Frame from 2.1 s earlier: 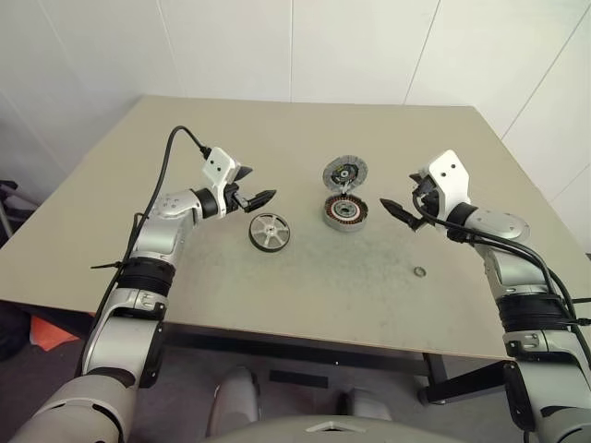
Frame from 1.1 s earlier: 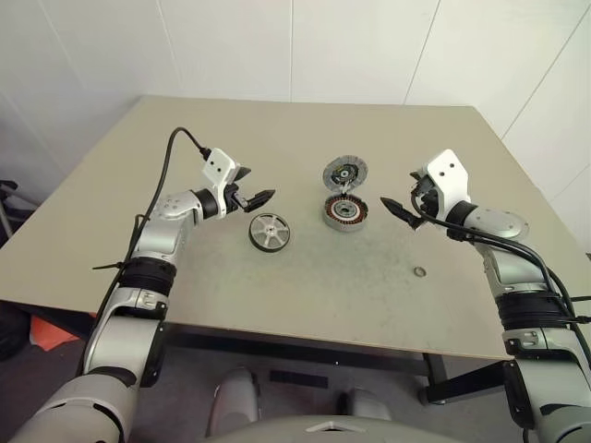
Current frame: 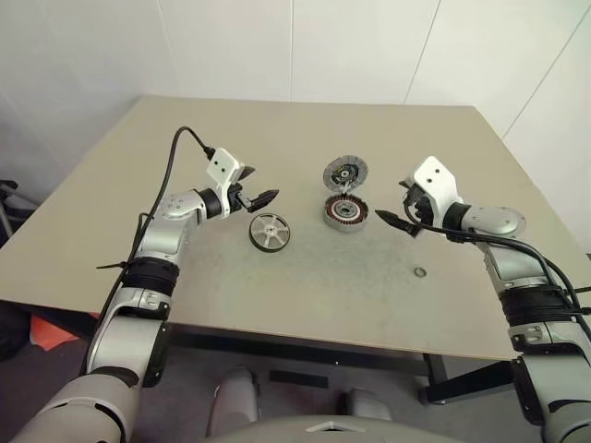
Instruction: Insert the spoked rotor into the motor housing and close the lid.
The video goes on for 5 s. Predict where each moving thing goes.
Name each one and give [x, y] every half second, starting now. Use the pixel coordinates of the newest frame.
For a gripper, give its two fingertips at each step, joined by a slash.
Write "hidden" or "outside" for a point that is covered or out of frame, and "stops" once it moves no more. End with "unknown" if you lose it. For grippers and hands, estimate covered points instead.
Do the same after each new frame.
left gripper: [279, 190]/[256, 169] [281, 196]/[257, 174] [281, 202]/[256, 181] [280, 203]/[256, 182] [278, 205]/[254, 184] [273, 207]/[249, 186] [273, 210]/[248, 190] [274, 212]/[249, 192] [276, 216]/[252, 195] stops
right gripper: [375, 211]/[398, 183] [355, 229]/[366, 194] [336, 238]/[344, 201] [342, 236]/[348, 199] [346, 234]/[352, 198] [343, 236]/[349, 200] [342, 239]/[348, 202] [339, 239]/[345, 202] [336, 233]/[344, 198] [344, 244]/[352, 206] [343, 245]/[349, 207]

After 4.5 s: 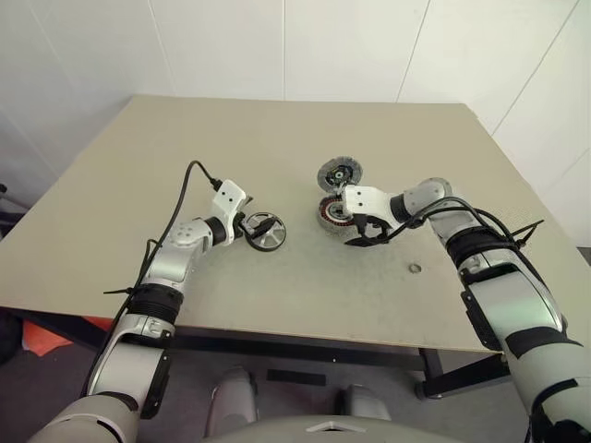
motor housing with copper coils: [341, 213] [341, 214] [341, 214] [341, 216] [345, 223] [351, 236] [348, 239] [344, 241] stops
round grey motor lid: [341, 174] [341, 174] [341, 174] [342, 176] [349, 184] [355, 195] [347, 199] [333, 201] stops
left gripper: [276, 219]/[253, 197] [277, 220]/[254, 198] [277, 221]/[254, 198] [278, 221]/[255, 199] [281, 221]/[257, 200] [283, 222]/[259, 201] [282, 222]/[258, 202] [281, 222]/[257, 202] [275, 222]/[252, 202] [284, 224]/[262, 203] [285, 223]/[264, 202]
right gripper: [344, 244]/[352, 206] [343, 245]/[349, 207] [343, 244]/[347, 209] [344, 238]/[348, 213] [350, 243]/[354, 225] [358, 257]/[361, 239] [356, 259]/[359, 239] [351, 258]/[356, 233] [379, 256]/[393, 227] [411, 277]/[432, 256] [416, 278]/[438, 259]

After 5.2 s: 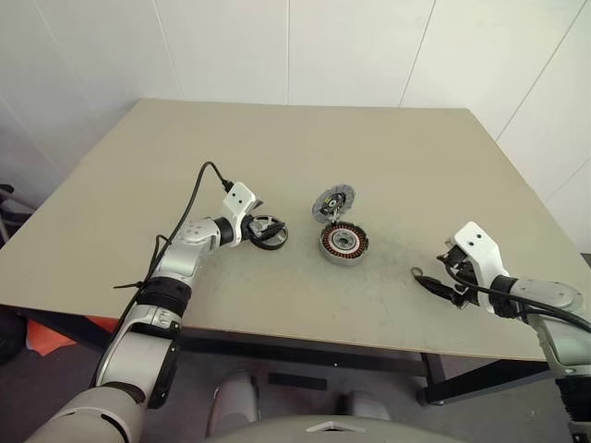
small metal ring: [416, 272] [414, 270] [412, 270] [401, 258] [374, 231] [352, 228] [340, 239] stops
left gripper: [285, 223]/[264, 202] [284, 223]/[262, 202] [283, 222]/[261, 201] [282, 221]/[260, 200] [282, 220]/[259, 198] [280, 219]/[257, 197] stops
right gripper: [415, 277]/[436, 258] [409, 272]/[421, 262] [407, 271]/[415, 264] [396, 260]/[401, 254] [370, 232]/[374, 226] [347, 231]/[351, 224] [336, 241]/[339, 235] [336, 243]/[340, 237] [334, 242]/[345, 232] [338, 237]/[348, 227] [343, 234]/[347, 228]

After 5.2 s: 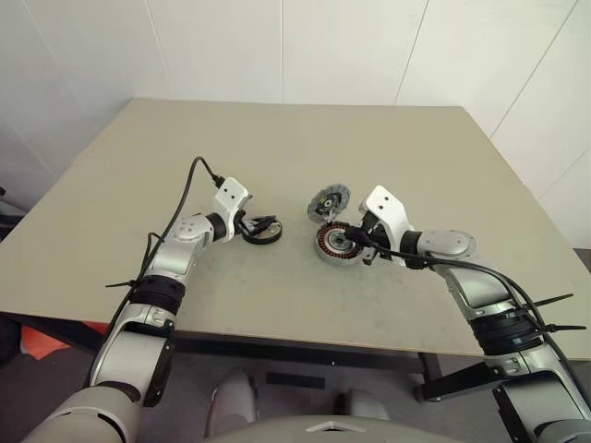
left gripper: [275, 218]/[252, 196] [275, 218]/[252, 196] [274, 218]/[251, 196] [274, 218]/[251, 196] [274, 217]/[251, 196] [274, 217]/[250, 196] [274, 217]/[250, 195] [272, 216]/[249, 195] [264, 213]/[241, 197] [245, 211]/[222, 207] [261, 221]/[245, 220]
right gripper: [344, 234]/[347, 229] [339, 234]/[343, 228] [335, 239]/[339, 234] [338, 230]/[342, 225] [336, 234]/[340, 229] [340, 229]/[344, 224] [342, 227]/[345, 222] [332, 239]/[336, 234] [347, 215]/[350, 211] stops

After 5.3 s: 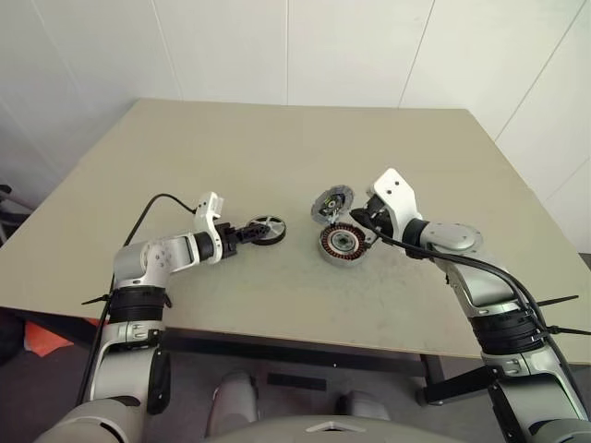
spoked rotor: [266, 231] [270, 234] [271, 229] [270, 223] [284, 229] [326, 243] [346, 233] [347, 226] [350, 227] [346, 239] [345, 241]
left gripper: [271, 228]/[259, 227] [276, 230]/[272, 231] [276, 232]/[271, 231] [272, 229]/[268, 229] [283, 233]/[279, 236] [323, 245]/[319, 249] [345, 234]/[341, 238] [346, 228]/[342, 232] [349, 229]/[345, 233] [347, 234]/[342, 233] [310, 218]/[303, 215]
right gripper: [349, 213]/[353, 209] [350, 213]/[354, 209] [351, 213]/[354, 209] [360, 211]/[363, 207] [387, 202]/[390, 198] [410, 195]/[412, 191] [412, 197]/[414, 194] [410, 196]/[412, 192] [409, 196]/[412, 192] [405, 197]/[408, 193] [374, 203]/[376, 199]

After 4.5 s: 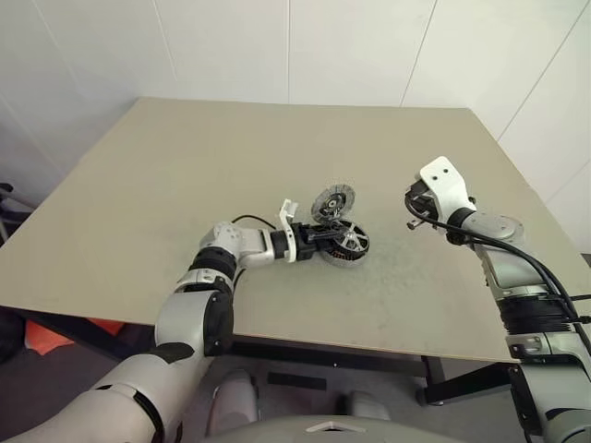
left gripper: [347, 234]/[342, 233] [310, 218]/[303, 215] [287, 201]/[276, 199] [281, 196]/[268, 194] [282, 198]/[269, 195] [282, 198]/[269, 195] [282, 198]/[269, 196] stops
right gripper: [405, 197]/[408, 193] [374, 203]/[376, 199] [345, 225]/[348, 221] [348, 232]/[350, 228] [355, 230]/[358, 226] [352, 233]/[354, 229] [348, 237]/[351, 233] [343, 228]/[345, 224] [336, 235]/[339, 231] [339, 228]/[342, 224] [343, 226]/[346, 222]

